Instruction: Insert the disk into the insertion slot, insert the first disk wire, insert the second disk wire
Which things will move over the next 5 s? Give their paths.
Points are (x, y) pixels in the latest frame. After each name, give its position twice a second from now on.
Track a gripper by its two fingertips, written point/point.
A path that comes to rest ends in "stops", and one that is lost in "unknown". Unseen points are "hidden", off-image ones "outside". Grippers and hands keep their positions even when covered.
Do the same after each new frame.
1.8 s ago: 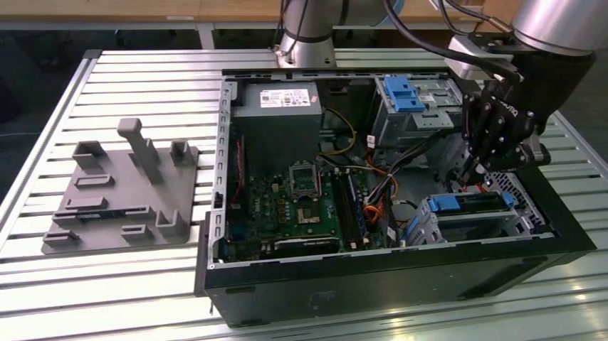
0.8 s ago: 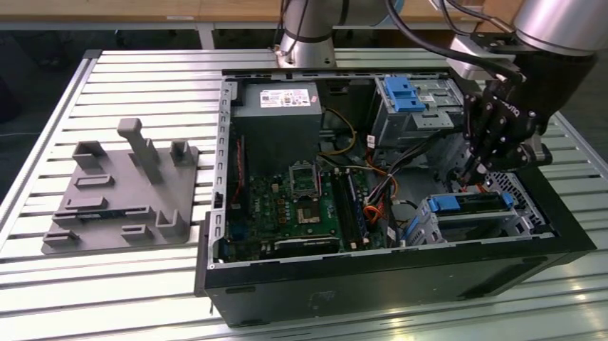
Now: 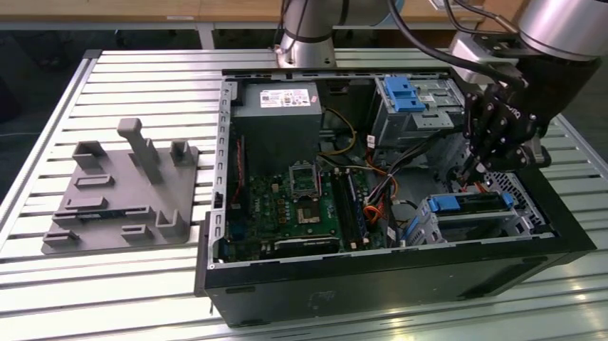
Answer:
gripper: (467, 177)/(469, 179) (469, 181)/(471, 183) (471, 185)/(473, 187) (472, 185)/(473, 188) (473, 188)/(474, 191) stops

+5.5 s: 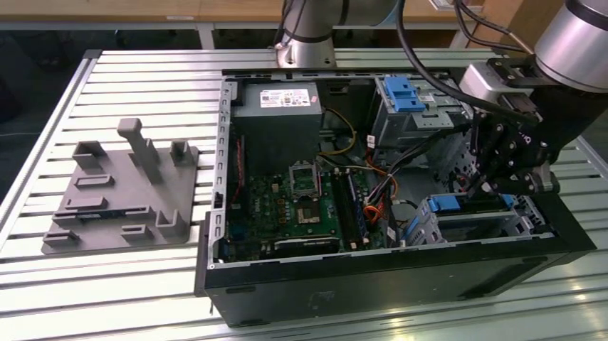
gripper: (472, 193)/(474, 196) (472, 194)/(473, 197) (471, 194)/(473, 197) (471, 195)/(473, 198) (471, 197)/(473, 200) (472, 189)/(479, 200) (479, 176)/(489, 192) (490, 162)/(501, 178) (502, 151)/(510, 162) (508, 153)/(508, 153) (508, 153)/(508, 153)

